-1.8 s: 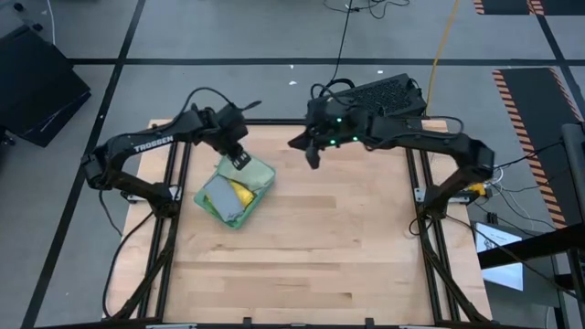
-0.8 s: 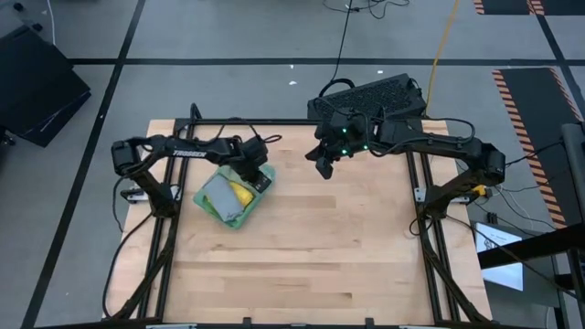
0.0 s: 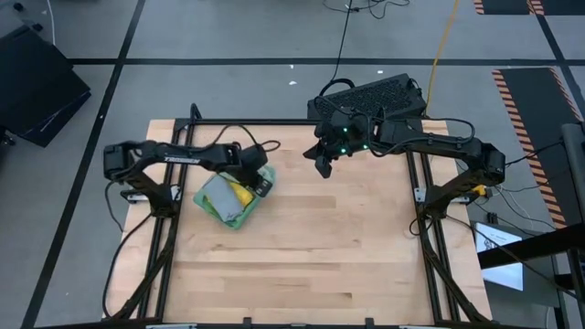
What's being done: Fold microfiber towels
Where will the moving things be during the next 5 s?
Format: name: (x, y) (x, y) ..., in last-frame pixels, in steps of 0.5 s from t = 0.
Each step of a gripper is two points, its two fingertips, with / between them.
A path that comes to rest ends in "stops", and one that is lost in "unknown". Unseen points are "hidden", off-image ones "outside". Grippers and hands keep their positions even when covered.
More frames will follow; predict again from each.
green plastic basket: (234, 190) (234, 190) (234, 190) (234, 190) (234, 190) (234, 190) (234, 190) (234, 190) (241, 191) (248, 192) (250, 192)
grey towel: (223, 198) (223, 198) (223, 198) (223, 198) (223, 198) (223, 198) (223, 198) (223, 198) (233, 202) (245, 206) (248, 207)
yellow towel: (238, 193) (238, 193) (238, 193) (238, 193) (238, 193) (238, 193) (238, 193) (238, 193) (246, 194) (255, 195) (257, 196)
robot's left gripper: (260, 185)/(261, 186) (260, 183)/(261, 183) (238, 174)/(239, 175) (237, 164)/(238, 165) (230, 131)/(232, 132) (224, 135)/(224, 136) (195, 178)/(195, 178) (194, 187)/(195, 188) (201, 196)/(201, 197) (218, 214)/(219, 214) (239, 191)/(240, 191)
robot's right gripper: (305, 156)/(305, 156) (305, 156)/(305, 156) (305, 156)/(305, 156) (306, 152)/(306, 152) (323, 138)/(323, 138) (350, 139)/(350, 139) (364, 161)/(364, 161) (363, 164)/(363, 164) (363, 164)/(363, 164) (363, 164)/(363, 164) (368, 163)/(368, 163)

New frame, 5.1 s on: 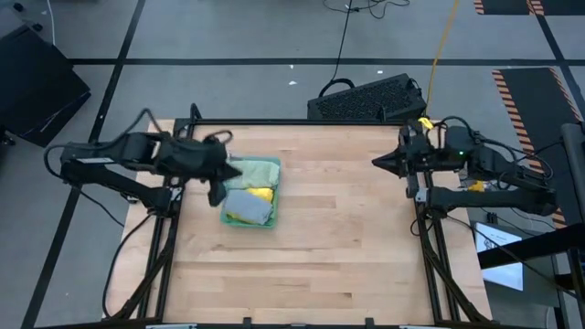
robot's left gripper: (242, 178)/(242, 179) (265, 160)/(265, 161) (272, 182)/(272, 182) (271, 185)/(271, 186) (271, 186)/(271, 186) (271, 185)/(271, 186) (266, 179)/(266, 179) (262, 183)/(262, 184) (255, 196)/(255, 196) (232, 198)/(232, 199) (227, 204)/(227, 204)
robot's right gripper: (372, 162)/(372, 162) (367, 166)/(367, 166) (356, 177)/(356, 177) (359, 190)/(359, 190) (364, 197)/(364, 197) stops

